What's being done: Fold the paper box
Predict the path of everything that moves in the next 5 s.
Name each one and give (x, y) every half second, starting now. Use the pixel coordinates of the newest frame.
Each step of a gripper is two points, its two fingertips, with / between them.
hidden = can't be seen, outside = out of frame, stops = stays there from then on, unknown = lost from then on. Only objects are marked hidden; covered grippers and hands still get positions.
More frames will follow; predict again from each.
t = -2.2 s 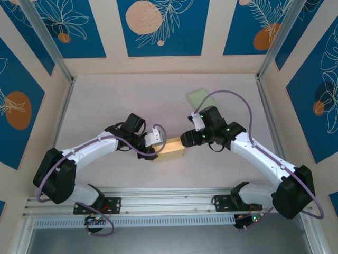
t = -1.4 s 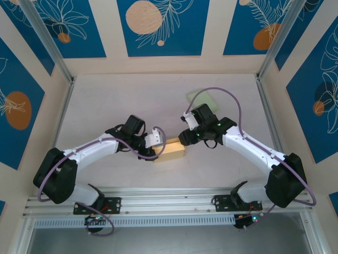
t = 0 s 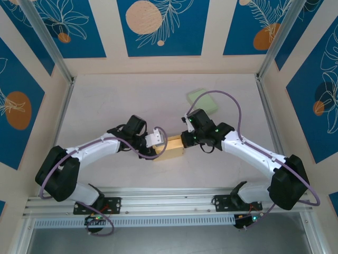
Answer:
orange paper box: (168, 148) (168, 149) (167, 150) (167, 150) (167, 150) (167, 148) (165, 147) (165, 144) (168, 138) stops
robot's left gripper: (157, 147)/(159, 155) (157, 146)/(159, 154) (150, 129)/(157, 144) (140, 141)/(146, 147) (146, 147)/(150, 150) (149, 145)/(150, 145) (146, 143)/(146, 143) (147, 139)/(147, 139) (153, 129)/(153, 129) (151, 134)/(152, 134) (152, 133)/(152, 133)
robot's right gripper: (183, 139)/(184, 138) (183, 140)/(183, 140) (184, 142)/(185, 142) (185, 142)/(186, 142) (184, 142)/(185, 142) (184, 141)/(185, 141) (181, 140)/(181, 140) (182, 140)/(182, 140) (186, 134)/(186, 134) (183, 132)/(185, 131) (179, 131)/(185, 129)

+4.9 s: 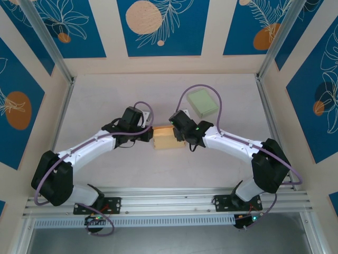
robot's left gripper: (152, 133)/(152, 133) (151, 132)/(151, 132) (153, 132)/(153, 132) (153, 132)/(153, 132) (151, 137)/(151, 137) (146, 118)/(150, 118) (156, 119)/(162, 120) (156, 123)/(162, 124) (158, 127)/(162, 128) (159, 128)/(162, 129) (161, 127)/(164, 127)
robot's right gripper: (180, 130)/(185, 129) (178, 131)/(185, 129) (179, 131)/(184, 129) (179, 131)/(184, 129) (179, 131)/(184, 129) (178, 131)/(183, 130) (178, 131)/(183, 130) (178, 132)/(183, 130) (178, 132)/(184, 130) (179, 133)/(188, 131) (182, 130)/(196, 130)

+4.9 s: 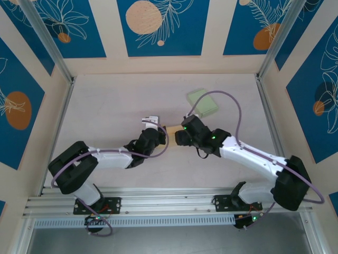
orange paper box: (171, 137) (171, 137) (171, 139) (170, 143) (169, 147) (167, 149) (167, 151) (165, 143) (163, 136) (162, 133) (162, 133)
robot's left gripper: (160, 127)/(163, 127) (161, 127)/(164, 127) (160, 128)/(164, 129) (157, 135)/(163, 137) (142, 146)/(152, 149) (141, 146)/(153, 149) (142, 157)/(153, 157) (152, 155)/(159, 154) (144, 132)/(151, 129) (126, 114)/(142, 112) (97, 133)/(116, 134)
robot's right gripper: (180, 135)/(193, 133) (182, 126)/(192, 128) (182, 131)/(187, 132) (182, 139)/(188, 139) (183, 143)/(191, 144) (182, 152)/(189, 152) (188, 161)/(198, 162) (180, 148)/(191, 149) (169, 138)/(180, 140) (185, 120)/(203, 120) (209, 126)/(228, 124)

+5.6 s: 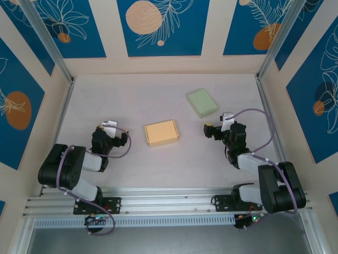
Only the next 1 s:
robot's left gripper: (106, 126)/(124, 130) (103, 119)/(120, 121) (103, 119)/(121, 121)
robot's right gripper: (207, 123)/(225, 121) (207, 122)/(224, 118) (214, 116)/(231, 116)

